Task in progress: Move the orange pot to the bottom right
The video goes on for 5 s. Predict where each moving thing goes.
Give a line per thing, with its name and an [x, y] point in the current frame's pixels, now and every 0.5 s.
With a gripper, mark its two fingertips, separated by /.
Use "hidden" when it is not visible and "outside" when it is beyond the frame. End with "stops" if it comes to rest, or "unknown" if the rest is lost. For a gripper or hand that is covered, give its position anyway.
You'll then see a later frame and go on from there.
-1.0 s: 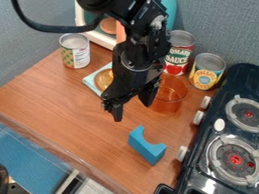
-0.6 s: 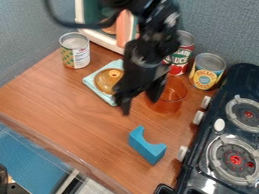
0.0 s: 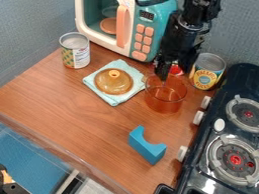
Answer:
orange transparent pot: [166, 93] [166, 93] [166, 93] [165, 93] [160, 94] [146, 81] [106, 89] [87, 110] [86, 123] [94, 130] [98, 132]
black robot gripper: [163, 80]/[187, 72] [171, 83]/[192, 77] [173, 88]/[190, 83] [177, 91]/[186, 87] [176, 92]/[181, 89] [166, 75]/[171, 72] [128, 83]/[133, 81] [108, 104]/[112, 101] [106, 117]/[111, 114] [113, 124]/[118, 122] [112, 122]/[124, 116]

